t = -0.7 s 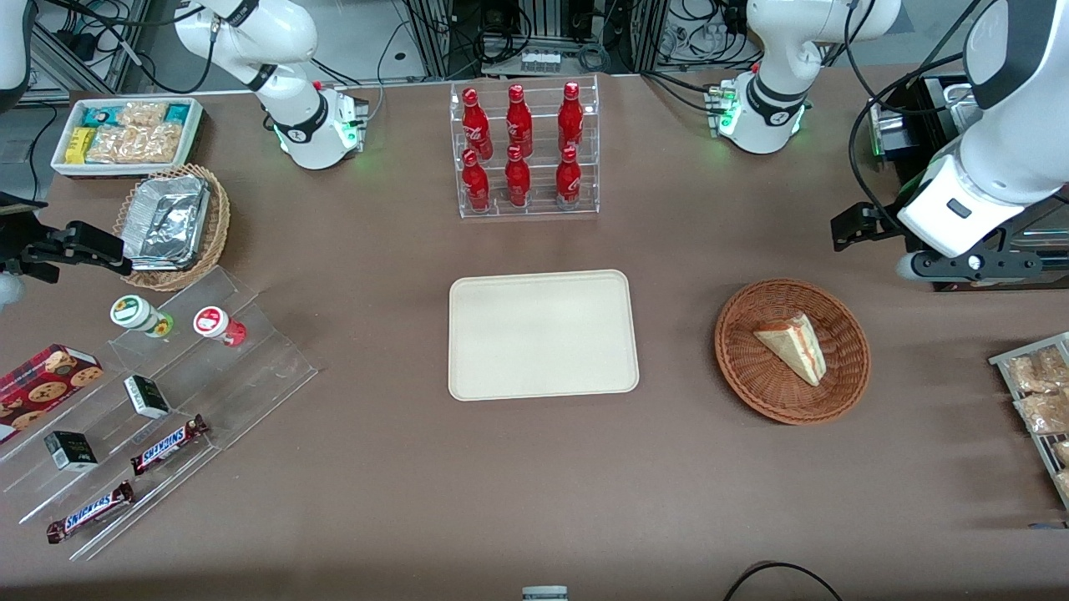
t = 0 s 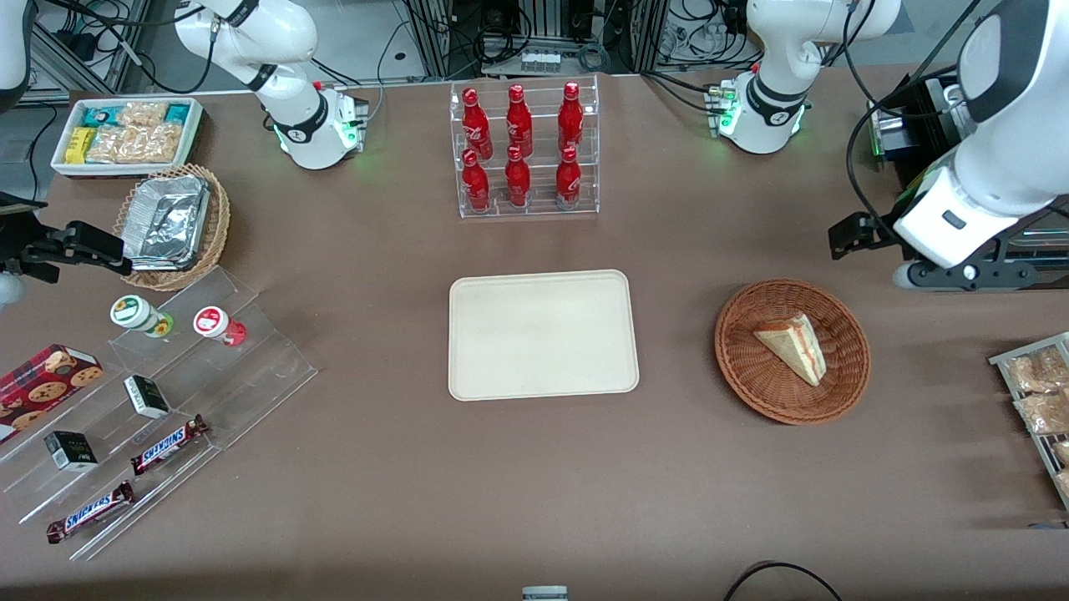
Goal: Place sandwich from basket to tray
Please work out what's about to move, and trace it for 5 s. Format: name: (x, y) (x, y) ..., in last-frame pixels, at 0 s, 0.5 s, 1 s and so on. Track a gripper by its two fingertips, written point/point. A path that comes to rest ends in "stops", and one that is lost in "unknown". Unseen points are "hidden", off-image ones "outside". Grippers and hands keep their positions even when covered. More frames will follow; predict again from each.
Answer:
wedge sandwich: (793, 346) (793, 346) (793, 346) (793, 346) (793, 346) (793, 346) (793, 346) (793, 346) (795, 347) (768, 341) (726, 332)
gripper: (836, 254)/(901, 253) (818, 285)/(878, 284) (794, 311)/(846, 305) (789, 329)/(831, 306) (794, 335)/(832, 311) (791, 342)/(826, 315) (787, 346)/(820, 319) (784, 342)/(809, 321) (790, 336)/(799, 327) (787, 323)/(793, 319) (723, 309)/(730, 307)

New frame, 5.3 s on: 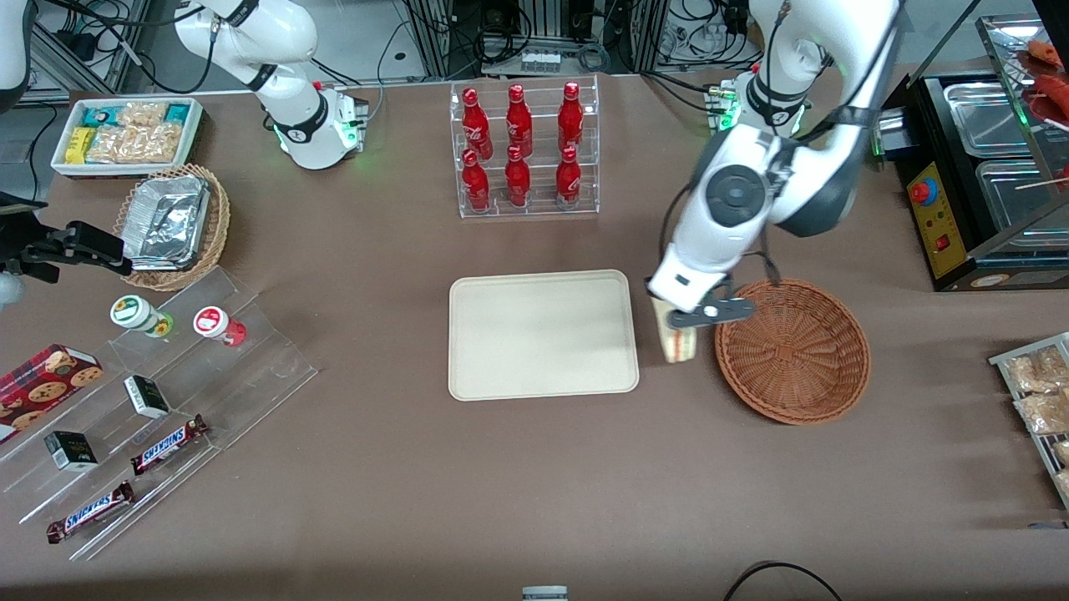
wedge sandwich: (675, 329) (608, 330) (570, 331) (545, 331) stops
gripper: (671, 299)/(679, 298) (605, 301)/(613, 301) (554, 306)/(562, 306) (541, 312)/(548, 311) (540, 311)/(547, 310) (528, 311)/(556, 309) (509, 309)/(557, 305) (546, 305)/(599, 299) (631, 314)/(686, 304) (712, 310)/(769, 301) (741, 287)/(799, 281)

